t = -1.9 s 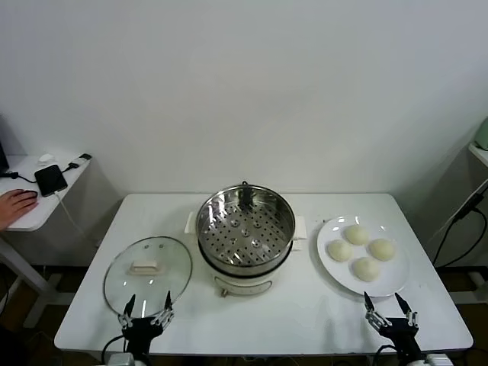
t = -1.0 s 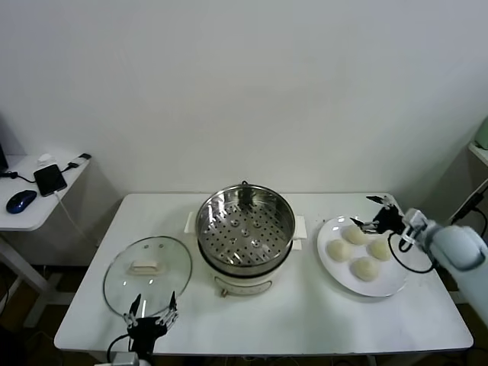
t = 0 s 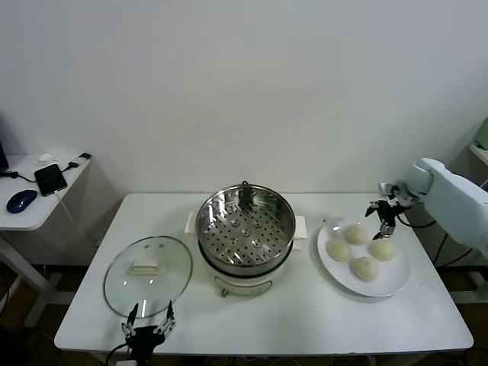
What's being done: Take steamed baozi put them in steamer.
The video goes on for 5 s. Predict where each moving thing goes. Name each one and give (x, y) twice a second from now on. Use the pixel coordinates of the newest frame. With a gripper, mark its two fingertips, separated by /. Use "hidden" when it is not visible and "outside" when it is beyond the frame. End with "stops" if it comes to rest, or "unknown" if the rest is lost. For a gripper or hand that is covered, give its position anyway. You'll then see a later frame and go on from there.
white baozi: (356, 234) (356, 234) (356, 234) (351, 223) (321, 189) (274, 202) (250, 209) (245, 211) stops
robot's right gripper: (365, 219)/(371, 242) (358, 221)/(363, 243) (356, 226)/(360, 244) (355, 216)/(360, 233) (296, 169)/(309, 185) (249, 200)/(271, 206) (241, 210)/(261, 213) (235, 208)/(261, 213) (281, 173)/(304, 192) (349, 207)/(360, 232) (346, 234)/(350, 258)

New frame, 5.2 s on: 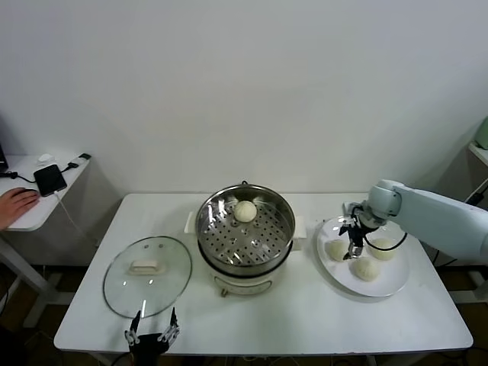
white baozi: (339, 250) (337, 247) (326, 205) (259, 190) (230, 219) (223, 229) stops
robot's left gripper: (139, 312)/(172, 308) (141, 312)/(174, 308) (142, 310)/(176, 307) (141, 303)/(175, 300) (142, 299)/(176, 296) (145, 299)/(179, 296) stops
robot's right gripper: (342, 237)/(345, 261) (339, 242)/(341, 259) (326, 194)/(329, 212) (254, 185)/(255, 205) (231, 212)/(231, 232) (225, 218)/(225, 241) (248, 196)/(251, 222) (346, 210)/(356, 236) (373, 248)/(383, 275) (366, 255)/(373, 281) (366, 258)/(371, 279)

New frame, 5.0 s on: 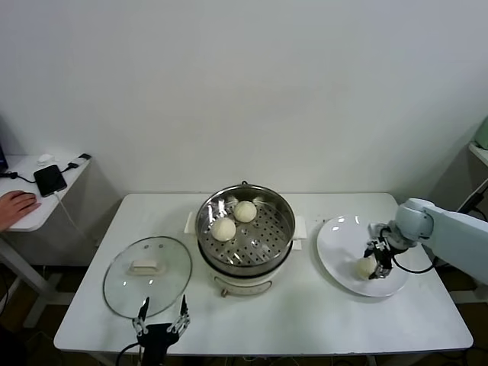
white baozi: (367, 268) (332, 245) (278, 224) (253, 244) (241, 252) stops
white baozi: hidden (382, 249) (382, 249) (382, 249) (382, 249) (382, 249) (382, 249) (382, 249) (382, 249) (374, 247) (334, 237)
robot's right gripper: (366, 259)/(371, 279) (333, 200)/(341, 220) (262, 209)/(284, 222) (242, 247)/(266, 254) (228, 250)/(258, 257) (274, 197)/(300, 214) (363, 200)/(378, 225) (384, 226)/(394, 251) (383, 237)/(391, 261) (381, 237)/(387, 256) (344, 188)/(350, 208)

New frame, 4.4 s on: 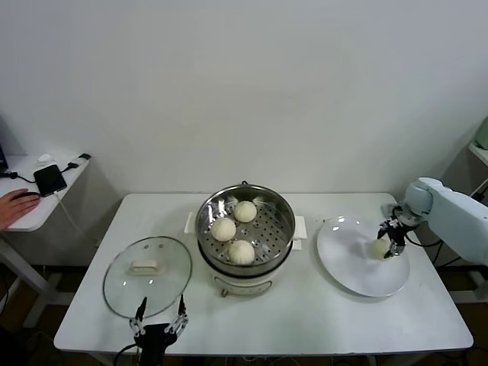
white baozi: (382, 249) (342, 239) (302, 229) (270, 222) (268, 227) stops
robot's left gripper: (145, 299)/(180, 295) (147, 296)/(182, 293) (150, 290)/(186, 287) (150, 290)/(185, 287) (150, 291)/(185, 288) (149, 285)/(185, 283) (146, 279)/(181, 277) (133, 274)/(170, 276) (119, 271)/(153, 278) (129, 267)/(145, 281) (134, 259)/(142, 274)
robot's right gripper: (381, 240)/(387, 259) (358, 200)/(364, 219) (288, 186)/(293, 207) (271, 214)/(274, 235) (268, 216)/(270, 240) (258, 171)/(256, 197) (318, 126)/(299, 146) (358, 178)/(333, 187) (376, 260)/(349, 261) (383, 277)/(354, 277) (387, 280)/(357, 280)

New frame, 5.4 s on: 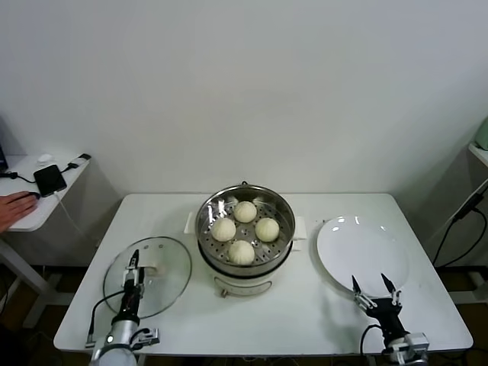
glass lid with white handle: (148, 276) (148, 276) (140, 273) (122, 255) (155, 233) (214, 224) (249, 222) (246, 225) stops
robot's left gripper: (137, 252)/(143, 267) (140, 257)/(142, 264) (138, 258)/(139, 260) (116, 238)/(117, 239) (135, 212)/(137, 214) (195, 202)/(196, 204) (237, 198)/(237, 199) (240, 202)/(240, 204) (239, 204)/(239, 206) (243, 200)/(245, 212) (214, 193)/(235, 213)

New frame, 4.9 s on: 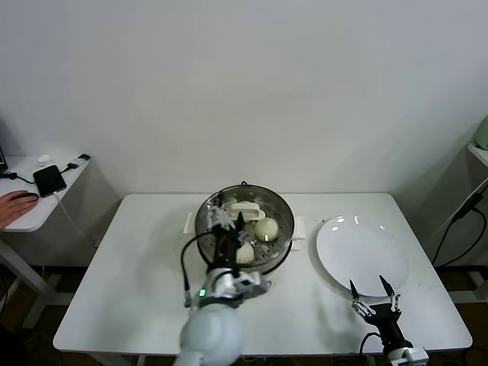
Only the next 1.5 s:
robot's left gripper: (227, 193)/(243, 214) (151, 213)/(184, 225) (137, 252)/(168, 254) (135, 264)/(166, 263)
robot's right gripper: (383, 279)/(353, 282) (388, 273)/(357, 274) (391, 270)/(360, 269) (392, 272)/(361, 270)

